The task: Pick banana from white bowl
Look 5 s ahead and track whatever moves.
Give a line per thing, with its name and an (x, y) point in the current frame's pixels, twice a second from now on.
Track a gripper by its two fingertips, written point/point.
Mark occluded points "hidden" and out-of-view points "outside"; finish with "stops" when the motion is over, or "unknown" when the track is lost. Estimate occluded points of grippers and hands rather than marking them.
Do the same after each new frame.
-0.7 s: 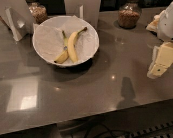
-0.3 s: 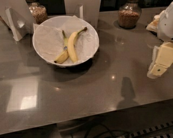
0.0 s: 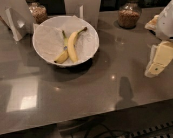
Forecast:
cream two-finger robot gripper: (151, 76)/(147, 74) (131, 71)/(127, 69) (107, 61)/(104, 59) (101, 61)/(98, 59) (86, 58)/(84, 56) (73, 55)/(72, 53) (72, 55)/(71, 53) (66, 53)/(66, 51) (64, 53)/(65, 51) (62, 53)/(65, 51) (62, 52)/(69, 50)

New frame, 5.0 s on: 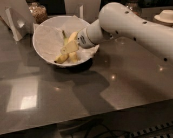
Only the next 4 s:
yellow banana without sticker: (72, 45) (72, 45) (72, 45) (72, 45) (72, 44) (74, 41) (74, 36) (74, 30) (73, 22)
cream two-finger robot gripper: (62, 52)/(69, 50) (60, 52)/(72, 50) (60, 52)/(76, 50) (63, 51)/(76, 49) (65, 50)/(74, 48) (68, 48)/(75, 46) (69, 42)/(76, 41) (69, 35)/(76, 35) (67, 29)/(74, 29)

